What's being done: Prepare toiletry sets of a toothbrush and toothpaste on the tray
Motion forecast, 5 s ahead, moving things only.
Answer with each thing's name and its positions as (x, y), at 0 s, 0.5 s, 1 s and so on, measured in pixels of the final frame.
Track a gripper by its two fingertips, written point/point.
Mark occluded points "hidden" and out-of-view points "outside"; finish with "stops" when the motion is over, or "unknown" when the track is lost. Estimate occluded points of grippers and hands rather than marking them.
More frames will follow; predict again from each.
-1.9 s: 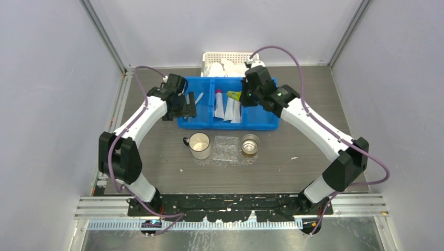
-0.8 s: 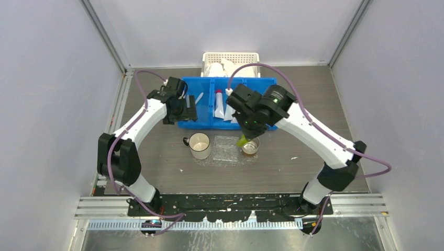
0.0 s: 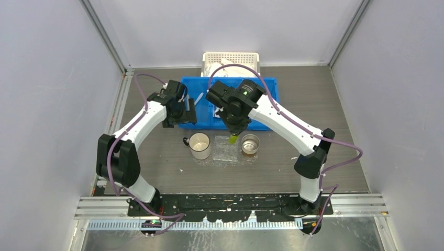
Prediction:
white toothpaste tube with teal cap: hidden hidden hidden hidden hidden hidden hidden (230, 106) (229, 106) (229, 105) (229, 85)
robot's left gripper: (174, 126)/(194, 123) (174, 127)/(194, 124) (174, 127)/(193, 124) (173, 127)/(193, 123) (173, 127)/(192, 123) (172, 127)/(192, 123) (171, 126)/(190, 123) (171, 126)/(190, 123) (170, 125)/(190, 121) (170, 125)/(190, 121) (180, 113)/(199, 108)
robot's right gripper: (236, 134)/(237, 134) (236, 136)/(236, 136) (232, 137)/(233, 137) (233, 137)/(234, 137) (235, 139)/(236, 138) (232, 139)/(239, 135) (232, 97)/(240, 97) (221, 104)/(231, 104) (224, 107)/(233, 107) (227, 108)/(229, 108) (226, 86)/(229, 86)

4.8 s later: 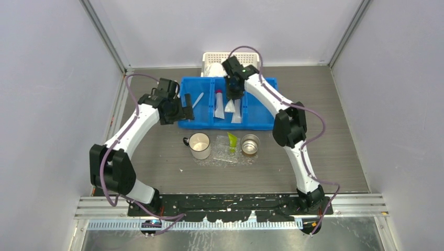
white toothpaste tube with teal cap: (231, 100) (217, 99) (207, 116) (207, 115) (205, 113) (202, 112) (199, 115) hidden hidden hidden hidden
robot's left gripper: (173, 122)/(193, 118) (191, 101)/(207, 94) (195, 105)/(209, 95) (203, 109)/(206, 106) (202, 111)/(206, 106) (204, 118)/(206, 113) (200, 123)/(203, 117) (199, 125)/(203, 119) (205, 117)/(209, 112) (195, 116)/(209, 101) (175, 104)/(193, 93)
robot's right gripper: (229, 100)/(231, 99) (212, 101)/(215, 100) (205, 117)/(207, 116) (204, 118)/(207, 117) (210, 119)/(225, 107) (212, 135)/(222, 120) (213, 125)/(221, 114) (213, 124)/(213, 124) (217, 120)/(218, 119) (221, 116)/(221, 115) (212, 101)/(212, 101)

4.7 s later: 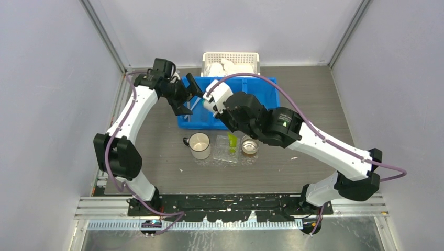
white toothpaste tube with teal cap: hidden hidden (211, 124) (215, 129) (220, 134) (222, 136) (222, 138) stops
robot's left gripper: (193, 112)/(207, 98) (168, 106)/(187, 96) (163, 116)/(184, 109) (163, 120)/(184, 113) stops
robot's right gripper: (223, 113)/(223, 113) (216, 107)/(217, 107) (217, 124)/(218, 123) (217, 128)/(218, 128) (224, 134)/(224, 133) (225, 135)/(226, 134) stops

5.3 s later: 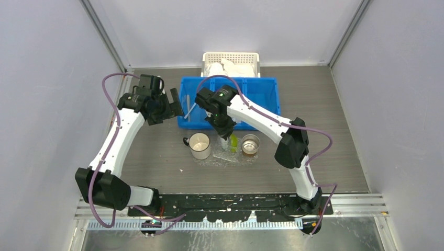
white toothpaste tube with red cap: hidden hidden hidden (219, 104) (219, 104) (219, 104) hidden (219, 104) (219, 104) (219, 104) (222, 90)
robot's right gripper: (226, 139)/(226, 138) (224, 140)/(225, 139) (224, 140)/(224, 140) (224, 141)/(225, 140) (224, 146)/(230, 140) (217, 142)/(227, 132) (220, 102)/(231, 99) (215, 104)/(227, 104) (216, 103)/(225, 105) (216, 106)/(222, 107) (221, 106)/(225, 107)

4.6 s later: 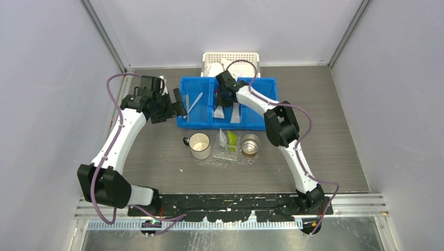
white toothpaste tube with red cap: (219, 104) (223, 87) (216, 89) (203, 106) (200, 113) (200, 115) (199, 117) (195, 126) hidden hidden hidden
robot's left gripper: (167, 119)/(186, 113) (171, 118)/(189, 112) (178, 105)/(194, 96) (188, 107)/(201, 94) (197, 107)/(200, 103) (198, 119)/(201, 114) (200, 118)/(202, 112) (197, 130)/(200, 124) (197, 132)/(200, 126) (198, 133)/(201, 127) (200, 127)/(207, 114)
robot's right gripper: (216, 106)/(221, 107) (222, 100)/(227, 101) (213, 83)/(217, 83) (199, 107)/(203, 107) (197, 114)/(201, 113) (208, 114)/(223, 106) (209, 143)/(220, 124) (212, 139)/(221, 121) (206, 137)/(214, 123) (204, 135)/(205, 132) (207, 132)/(209, 129)

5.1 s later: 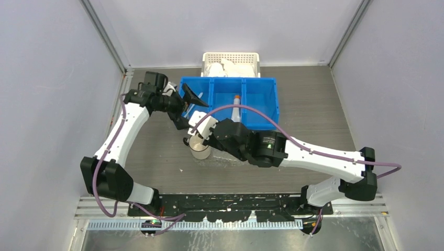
white toothpaste tube with red cap: hidden (205, 106) (218, 132) (234, 145) (238, 149) (233, 146) stops
robot's left gripper: (198, 125)/(208, 106) (184, 109)/(199, 96) (174, 110)/(192, 100) (173, 116)/(191, 107) stops
robot's right gripper: (208, 130)/(209, 128) (213, 113)/(215, 110) (221, 133)/(224, 131) (234, 142)/(236, 141) (237, 146)/(240, 144) (231, 142)/(233, 141) (231, 142)/(233, 141) (231, 142)/(233, 141) (232, 142)/(234, 140) (233, 143)/(235, 141) (234, 144)/(236, 143)

